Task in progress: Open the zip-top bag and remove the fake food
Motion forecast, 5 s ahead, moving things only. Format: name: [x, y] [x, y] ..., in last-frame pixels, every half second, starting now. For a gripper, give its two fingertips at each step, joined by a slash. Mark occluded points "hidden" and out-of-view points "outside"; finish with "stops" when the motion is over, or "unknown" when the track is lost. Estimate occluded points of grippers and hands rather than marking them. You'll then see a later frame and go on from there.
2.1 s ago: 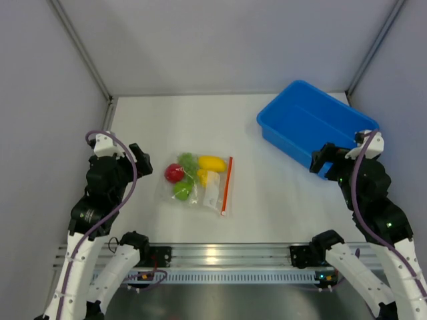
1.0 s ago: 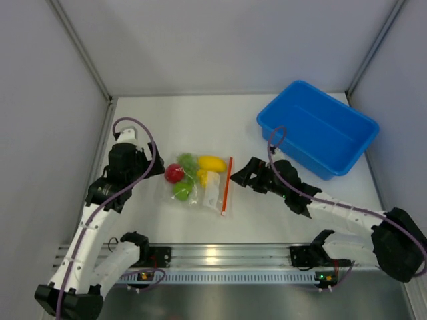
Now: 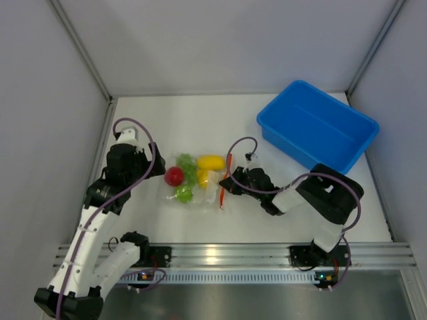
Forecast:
clear zip-top bag with orange zipper: [196, 180] [207, 164] [232, 169] [233, 176] [238, 185] [239, 186] [241, 181] [242, 179] [244, 175] [245, 177] [246, 185]
yellow pear: [206, 178] [201, 173] [227, 178] [233, 191] [242, 199] [244, 198] [247, 194] [247, 191] [248, 186] [249, 187] [251, 195]
yellow mango: [211, 163] [213, 144] [231, 161] [211, 163] [214, 174] [217, 176] [219, 174] [217, 174] [217, 171] [216, 170] [218, 175]
green grape bunch: [187, 169] [195, 155] hidden [212, 176] [220, 187] [223, 188] [226, 186] [223, 187] [223, 183] [224, 184] [225, 189]
red apple: [174, 176] [185, 167] hidden [219, 188] [230, 198] [232, 198] [236, 195] [235, 193] [236, 190] [237, 190] [238, 197]
green apple: [183, 194] [191, 187] [229, 193] [240, 202] [253, 209] [255, 209] [259, 203] [260, 197] [262, 192] [265, 194] [266, 203]
robot's left gripper: [139, 166]/[163, 161] [156, 128]/[179, 123] [182, 114]/[198, 117] [214, 121]/[222, 144] [232, 141]/[230, 165] [235, 154]/[231, 169] [235, 161]/[235, 161] [232, 160]/[232, 160] [232, 156]/[232, 156] [231, 156]/[231, 156] [233, 159]/[233, 159]
robot's right gripper: [220, 182]/[220, 182] [219, 153]/[219, 153] [230, 148]/[230, 148] [237, 164]/[237, 164] [234, 171]/[234, 171] [236, 167]/[236, 167] [238, 165]/[238, 164] [243, 168]/[253, 149] [274, 169]/[294, 149] [270, 179]/[283, 161] [271, 178]/[274, 172]

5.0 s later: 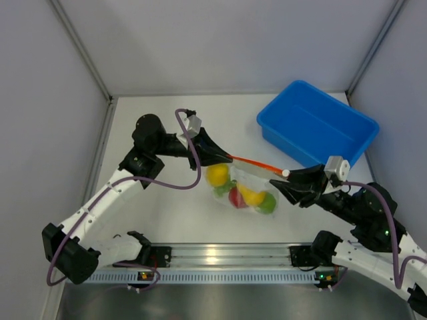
clear zip-top bag with orange zipper: [246, 185] [246, 186] [238, 183] [236, 187] [236, 187] [238, 187] [240, 186] [250, 182] [253, 181] [254, 186] [255, 196]
yellow pear: [251, 195] [252, 196] [244, 191] [249, 195] [249, 195] [250, 195] [252, 194] [259, 189] [262, 191] [266, 197] [268, 205]
yellow mango: [218, 175] [218, 176] [216, 175] [221, 183] [221, 183] [222, 184] [224, 183] [230, 177] [234, 176] [237, 182] [239, 193]
green grape bunch: [225, 189] [225, 191] [225, 193] [233, 198] [234, 198] [234, 199] [236, 198] [243, 192] [245, 192] [248, 198] [251, 207]
red apple: [238, 197] [239, 199] [238, 200] [247, 203] [248, 204] [249, 205] [251, 204] [257, 199] [258, 201] [261, 208] [265, 217]
green apple: [266, 203] [266, 206] [260, 204] [267, 205] [268, 205] [269, 206] [271, 204] [278, 201] [280, 205] [283, 211] [287, 219]
robot's left gripper: [233, 158]/[233, 159] [233, 159]/[233, 159] [225, 142]/[223, 156] [252, 146]/[245, 168] [255, 156]/[250, 169] [252, 161]/[248, 168] [249, 163]/[249, 164] [232, 156]/[231, 156] [214, 151]/[213, 151] [214, 146]/[214, 156] [243, 146]/[241, 162]
robot's right gripper: [271, 178]/[274, 171] [274, 171]/[274, 171] [248, 165]/[248, 165] [244, 169]/[244, 169] [244, 170]/[244, 170] [246, 168]/[246, 168] [247, 167]/[247, 167] [260, 160]/[260, 160] [268, 164]/[268, 164] [270, 168]/[270, 168] [266, 175]/[266, 175]

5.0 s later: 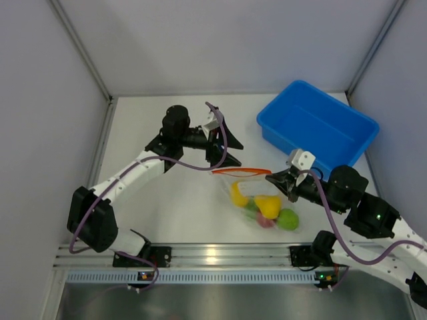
clear zip-top bag with orange zipper: [255, 197] [254, 196] [252, 192] [241, 176] [216, 146] [216, 144] [223, 146] [230, 147] [236, 150] [242, 152] [243, 154]
yellow pear: [268, 205] [267, 205] [264, 202] [251, 186] [220, 147] [216, 143] [225, 143] [230, 145] [237, 148] [244, 150] [247, 151]
yellow mango: [239, 193] [238, 194] [236, 192] [228, 183] [213, 165] [215, 165] [224, 163] [230, 165] [235, 167] [239, 169] [240, 170]
green grape bunch: [252, 207] [251, 207] [248, 204] [239, 194] [221, 176] [213, 172] [214, 168] [216, 167] [220, 167] [224, 167] [225, 166]
red apple: [266, 218] [266, 217] [263, 213] [250, 198] [224, 165] [217, 161] [222, 158] [226, 158] [230, 158] [235, 159] [236, 160]
green apple: [288, 219] [287, 218] [284, 214] [279, 209] hidden hidden hidden hidden hidden [236, 148] [235, 148]
robot's left gripper: [243, 147]/[241, 163] [245, 156]/[241, 171] [245, 170]/[245, 171] [237, 148]/[237, 148] [204, 131]/[204, 131] [211, 131]/[212, 131] [221, 131]/[221, 131] [213, 124]/[213, 124] [219, 129]/[219, 129] [231, 130]/[231, 130] [238, 132]/[238, 132]
robot's right gripper: [266, 175]/[266, 175] [264, 176]/[265, 176] [262, 175]/[262, 175] [260, 162]/[260, 162] [239, 152]/[250, 149] [225, 134]/[236, 137] [224, 132]/[232, 134] [258, 147]/[258, 147] [272, 152]/[273, 152] [272, 139]/[276, 139] [252, 146]/[256, 145]

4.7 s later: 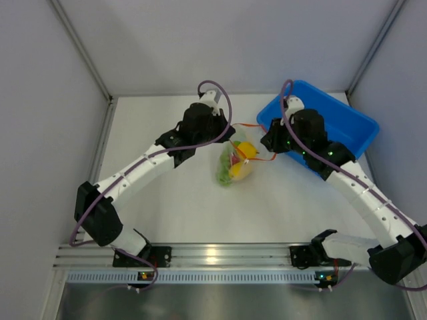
yellow pear: [246, 151] [248, 152] [248, 153] [248, 153] [247, 152] [248, 152] [255, 146] [278, 131] [308, 120] [308, 128] [306, 132]
robot's left gripper: [234, 131]/[234, 131] [238, 132]/[238, 132] [238, 132]/[238, 132] [240, 133]/[240, 133] [240, 134]/[241, 134] [241, 134]/[241, 134] [243, 136]/[243, 136] [242, 136]/[242, 136] [235, 137]/[235, 137] stops
robot's right gripper: [262, 140]/[266, 139] [251, 147]/[256, 145] [259, 156]/[263, 154] [259, 156]/[262, 154] [261, 154]/[261, 154] [258, 150]/[259, 149] [262, 138]/[263, 137] [284, 119]/[285, 119] [326, 103]/[326, 103] [315, 121]/[323, 122] [272, 116]/[280, 115]

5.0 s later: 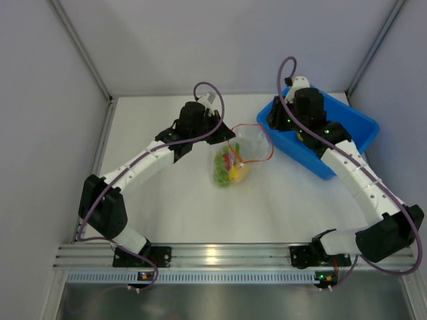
clear zip-top bag with orange zipper: [242, 153] [240, 153] [236, 155] [233, 158] [233, 164] [232, 165] [233, 164] [237, 163] stops
yellow mango: [239, 172] [238, 172] [237, 172] [237, 175] [238, 180] [237, 179] [240, 176] [251, 151] [267, 119] [317, 126] [323, 140]
green grape bunch: [222, 167] [222, 167] [222, 169] [221, 171] [221, 174] [220, 175] [222, 175] [224, 174] [224, 173] [221, 175] [219, 176]
robot's left gripper: [234, 135]/[234, 135] [234, 132]/[234, 132] [227, 132]/[227, 132] [221, 138]/[221, 138] [227, 145]/[228, 145] [228, 149]/[228, 149] [228, 151]/[228, 151] [229, 151]/[229, 151] [226, 150]/[226, 150] [222, 146]/[222, 146] [222, 149]/[222, 149]
robot's right gripper: [267, 118]/[275, 117] [238, 140]/[245, 139] [233, 154]/[241, 155] [230, 160]/[240, 162] [236, 174]/[247, 176] [230, 175]/[244, 178] [236, 173]/[249, 175] [236, 165]/[250, 164] [251, 139]/[267, 137] [316, 119]/[331, 124] [318, 133]/[342, 141]

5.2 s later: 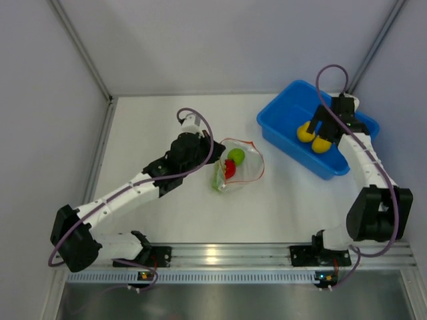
clear zip-top bag with orange zipper: [238, 165] [241, 159] [241, 160] [235, 160] [228, 164] stops
green grape bunch: [218, 177] [223, 176] [224, 176] [222, 176] [220, 179] [218, 179] [218, 179] [219, 172] [225, 160] [235, 144] [271, 107]
robot's left gripper: [223, 147]/[223, 147] [227, 139]/[228, 139] [230, 139]/[230, 139] [226, 139]/[226, 139] [221, 142]/[221, 142] [220, 144]/[220, 144] [219, 147]/[219, 147] stops
robot's right gripper: [313, 131]/[335, 140] [255, 133]/[265, 135] [233, 147]/[240, 148] [222, 158]/[229, 158] [212, 167]/[221, 167] [211, 173]/[217, 173] [215, 172]/[217, 172] [217, 164]/[219, 164] [224, 154]/[226, 153] [231, 137]/[233, 136] [278, 95]/[281, 95]

